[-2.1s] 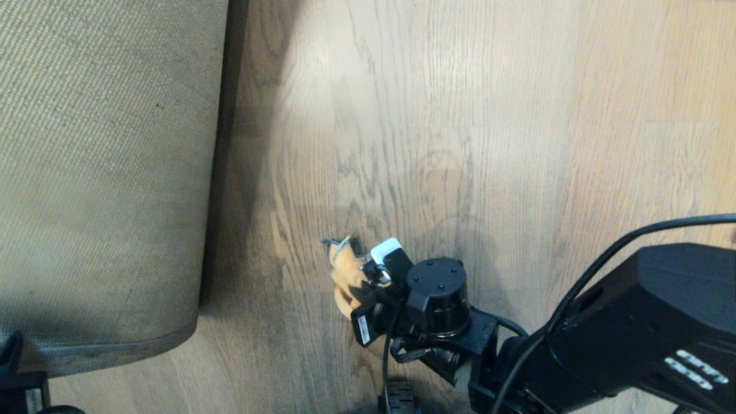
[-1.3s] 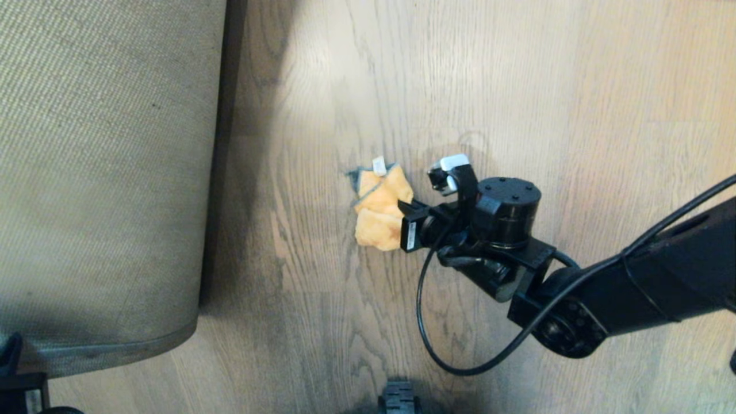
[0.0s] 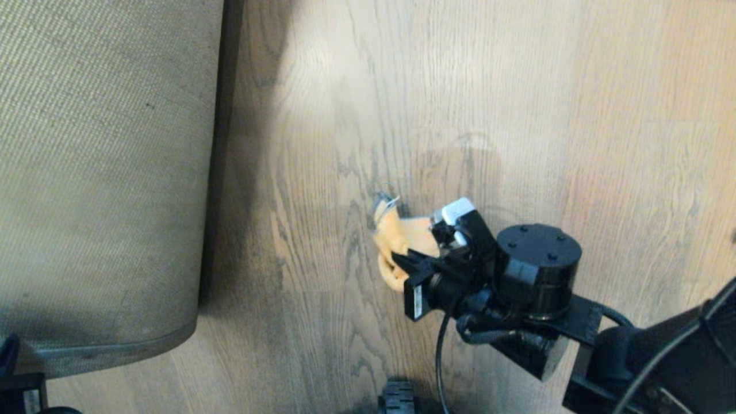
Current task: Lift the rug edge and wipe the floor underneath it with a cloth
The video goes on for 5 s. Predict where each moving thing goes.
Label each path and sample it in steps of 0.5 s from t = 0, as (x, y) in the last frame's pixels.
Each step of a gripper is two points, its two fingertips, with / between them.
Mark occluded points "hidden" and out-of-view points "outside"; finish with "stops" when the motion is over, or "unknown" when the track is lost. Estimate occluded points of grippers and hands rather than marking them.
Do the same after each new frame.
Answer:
orange cloth: (404, 244) (346, 277) (338, 262) (362, 225) (410, 199) (465, 181) (538, 170) (638, 165) (703, 174) (720, 184) (709, 191)
robot's left gripper: outside/(13, 353) outside/(12, 356) outside/(13, 358) outside/(15, 358) outside/(17, 358) (1, 359)/(18, 358) (4, 359)/(21, 357) (10, 358)/(27, 357) (15, 357)/(31, 356) (18, 357)/(34, 355) (13, 361)/(30, 359)
robot's right gripper: (394, 250)/(395, 249) (329, 313)/(330, 312) (333, 258)/(335, 257) (368, 219)/(369, 219) (419, 189)/(420, 189) (475, 173)/(476, 172) (547, 166)/(548, 165) (657, 162)/(658, 162) outside outside outside

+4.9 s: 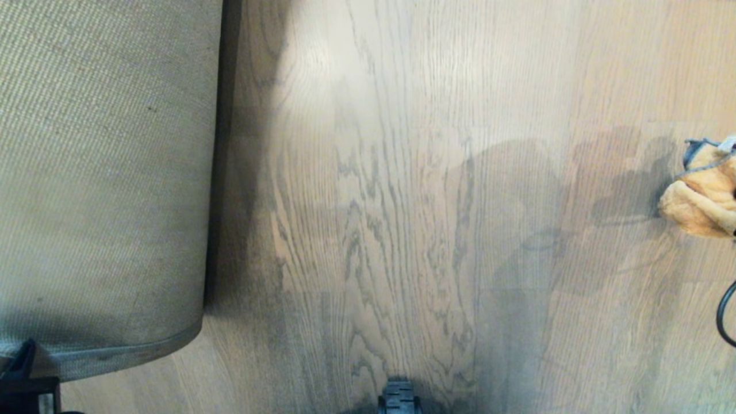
orange cloth: (711, 190) (701, 199) (670, 189) stops
robot's left gripper: (13, 361)/(30, 359) (11, 362)/(28, 360) (10, 362)/(27, 361) (8, 363)/(25, 361) (4, 364)/(21, 362) outside/(11, 368) outside/(0, 373) outside outside/(0, 374) stops
robot's right gripper: outside outside (717, 200)/outside (716, 211)/outside (717, 220)/outside (731, 264)/(732, 263) outside outside outside outside outside

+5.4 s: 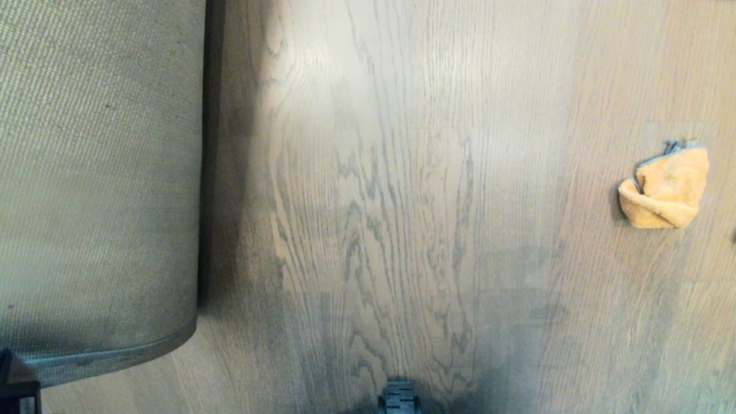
light grey rug: (100, 182) (101, 182) (101, 182) (102, 181) (104, 180) (105, 178) (110, 173) (121, 165) (202, 157) stops
robot's left gripper: outside/(3, 373) outside/(8, 372) outside/(12, 373) outside/(15, 370) outside/(16, 363) (4, 361)/(20, 359) outside/(42, 356) outside/(58, 349) outside/(66, 336) outside/(72, 344) (9, 352)/(51, 347)

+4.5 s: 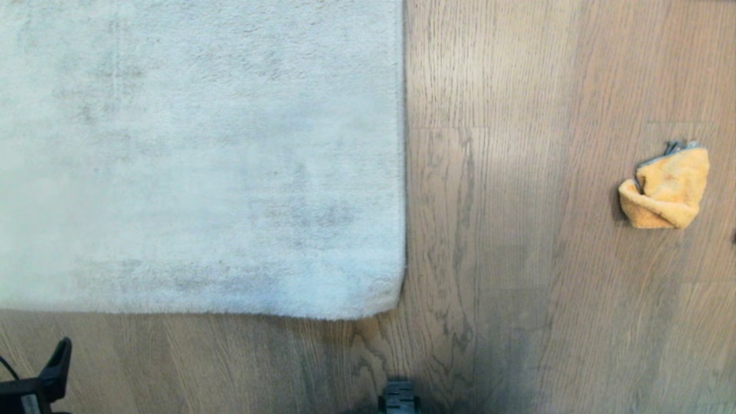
robot's left gripper: outside/(72, 343) (3, 353)/(54, 347) (45, 345)/(48, 345) (55, 341)/(57, 341) (80, 365)/(82, 366) (148, 401)/(150, 402) (202, 376)/(203, 377) (267, 360)/(268, 361) (317, 320)/(318, 321) (356, 304)/(357, 304) (358, 320)/(359, 321)

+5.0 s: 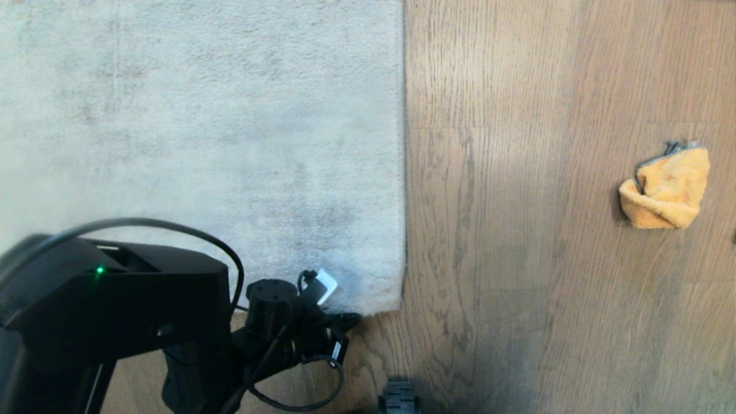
robot's left gripper: (358, 320)/(359, 321) (357, 306)/(358, 307) (355, 291)/(356, 292) (356, 279)/(357, 279) (357, 264)/(358, 264) (348, 263)/(350, 264) (304, 286)/(305, 287) (256, 291)/(257, 292) (185, 324)/(186, 325) (118, 353)/(120, 353) (75, 403)/(77, 403)

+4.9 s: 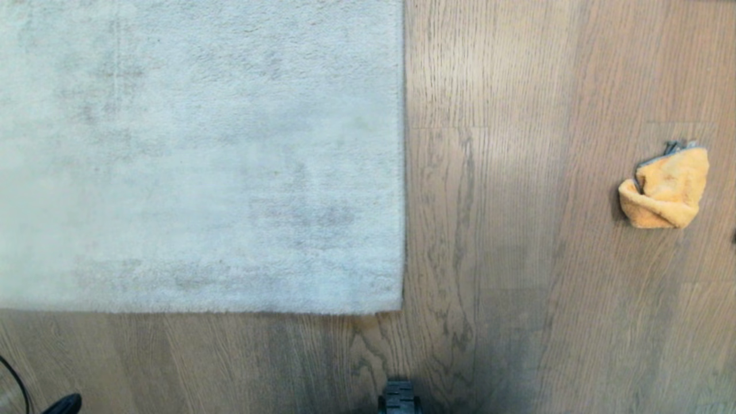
orange cloth: (666, 187) (666, 187) (666, 187) (666, 187) (666, 187) (666, 187) (666, 187) (662, 189) (650, 194) (638, 199) (622, 208)
robot's left gripper: (79, 398)/(81, 398) outside outside stops

